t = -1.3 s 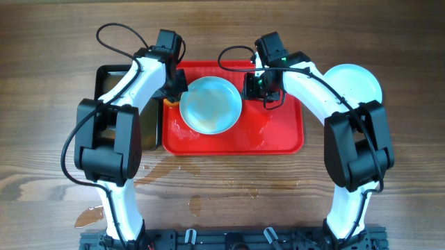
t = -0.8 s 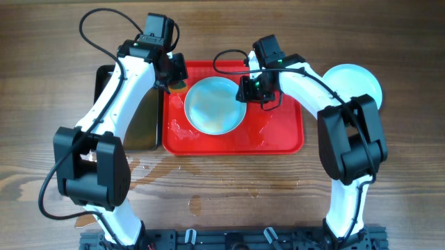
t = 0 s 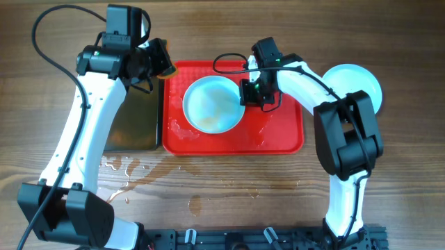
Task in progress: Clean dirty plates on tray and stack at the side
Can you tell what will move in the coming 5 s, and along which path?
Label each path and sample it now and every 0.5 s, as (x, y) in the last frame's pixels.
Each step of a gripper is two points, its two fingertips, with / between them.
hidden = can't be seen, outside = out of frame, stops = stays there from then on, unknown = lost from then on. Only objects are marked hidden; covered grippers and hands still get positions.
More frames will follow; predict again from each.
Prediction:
light blue plate: (213, 104) (273, 58) (275, 54) (290, 54) (373, 58) (357, 84) (352, 91) stops
orange and green sponge: (165, 61) (163, 62) (163, 66) (163, 66) (163, 66) (162, 67) (146, 79) (144, 97) (145, 103) stops
robot's left gripper: (161, 61)/(161, 61) (158, 63)/(158, 63) (158, 66)/(159, 66) (158, 66)/(159, 66) (158, 66)/(159, 66) (158, 67)/(158, 67) (142, 76)/(142, 76) (143, 103)/(143, 103) (118, 89)/(149, 73) (106, 77)/(140, 58) (106, 77)/(140, 58)
robot's right gripper: (242, 103)/(242, 103) (311, 61)/(311, 61) (302, 62)/(302, 62) (293, 55)/(294, 55) (399, 78)/(399, 79) (380, 103)/(381, 105) (344, 80)/(356, 88) (293, 76)/(316, 83) (295, 75)/(320, 82) (359, 108)/(407, 103) (333, 105)/(376, 101)

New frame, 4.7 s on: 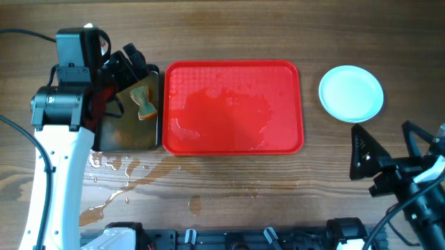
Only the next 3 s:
robot's left gripper: (106, 77)/(140, 58) (106, 77)/(140, 58) (106, 77)/(140, 58) (98, 86)/(135, 67) (112, 138)/(142, 127) (101, 142)/(130, 128) (101, 142)/(130, 128)
robot's right gripper: (356, 122)/(404, 119) (318, 122)/(355, 118) (309, 129)/(342, 126) stops

